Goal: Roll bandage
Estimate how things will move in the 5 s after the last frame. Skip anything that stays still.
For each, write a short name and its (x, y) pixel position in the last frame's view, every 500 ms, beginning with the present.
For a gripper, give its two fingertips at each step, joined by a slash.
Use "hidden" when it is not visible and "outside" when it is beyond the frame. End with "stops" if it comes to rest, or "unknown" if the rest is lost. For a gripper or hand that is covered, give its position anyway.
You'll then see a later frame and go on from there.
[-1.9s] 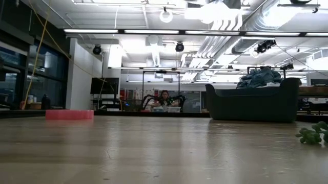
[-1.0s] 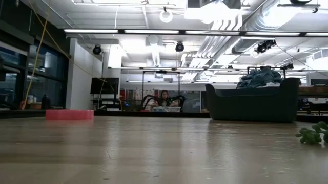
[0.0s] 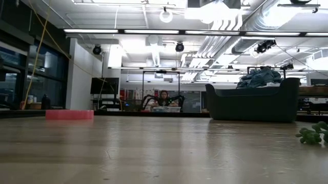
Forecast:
clear plastic zip bag: hidden hidden hidden (199, 29) (201, 29) (202, 28) (195, 28) (174, 14) (157, 8) (152, 4) (156, 6)
green bandage: hidden hidden hidden (197, 29) (197, 28) (198, 27) (189, 28) (169, 14) (159, 9) (160, 5) (162, 7)
robot's left gripper: outside outside outside (167, 15)/outside (168, 12)/outside (172, 22)/(172, 8) (163, 20)/(163, 20) outside outside outside outside

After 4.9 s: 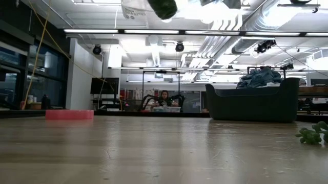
clear plastic zip bag: (156, 6) (156, 7) (160, 8) (152, 8) (145, 6) (151, 4) (152, 6) (153, 6) (153, 6) (155, 7) (156, 6)
green bandage: (162, 7) (162, 7) (166, 8) (158, 9) (153, 6) (162, 4) (160, 7) (161, 6) (161, 6) (163, 7) (165, 6)

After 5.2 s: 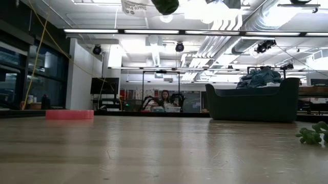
clear plastic zip bag: (156, 5) (164, 8) (171, 47) (174, 108) (169, 116) (170, 116) (170, 116) (168, 115) (160, 115) (149, 75) (144, 18)
green bandage: (166, 5) (169, 8) (174, 48) (177, 111) (167, 117) (167, 117) (167, 117) (166, 116) (162, 115) (155, 72) (153, 13)
robot's left gripper: outside outside outside (174, 15)/(174, 1) (125, 66)/(125, 54) (123, 112)/(117, 110) (140, 110)/(127, 116) (133, 118)/(115, 123) (121, 133)/(119, 134) (115, 68)/(115, 68) outside
robot's right gripper: outside outside outside outside (211, 22)/(211, 22) (211, 21)/(211, 21) (209, 21)/(209, 21) (209, 21)/(209, 21) (211, 17)/(211, 17) (212, 3)/(212, 3) outside

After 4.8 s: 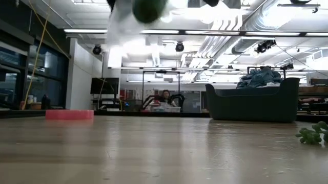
clear plastic zip bag: (139, 15) (151, 21) (149, 17) (150, 10) (155, 12) (159, 11) (163, 11) (166, 11) (164, 13) (161, 11) (158, 7)
green bandage: (149, 8) (158, 21) (154, 16) (153, 10) (161, 12) (165, 11) (170, 11) (173, 11) (171, 13) (166, 10) (162, 8)
robot's left gripper: (131, 5)/(131, 5) outside outside outside outside outside outside outside outside outside outside

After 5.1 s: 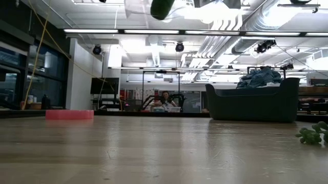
clear plastic zip bag: (158, 7) (160, 5) (155, 6) (165, 16) (173, 17) (181, 16) (180, 16) (174, 17) (167, 18) (173, 18) (178, 15)
green bandage: (162, 7) (161, 5) (156, 6) (172, 17) (181, 18) (188, 17) (186, 16) (177, 16) (169, 16) (177, 21) (185, 15)

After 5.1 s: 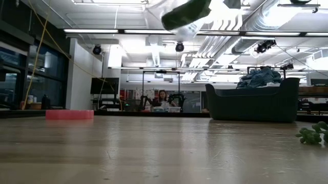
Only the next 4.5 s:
clear plastic zip bag: (179, 14) (179, 14) (178, 16) (180, 16) (172, 17) (163, 13) (152, 7) (145, 5) (148, 8) (157, 18)
green bandage: (187, 13) (186, 14) (185, 17) (186, 17) (176, 21) (165, 17) (153, 5) (143, 1) (147, 6) (162, 24)
robot's right gripper: outside outside outside outside outside outside outside outside outside (220, 11)/(227, 16)

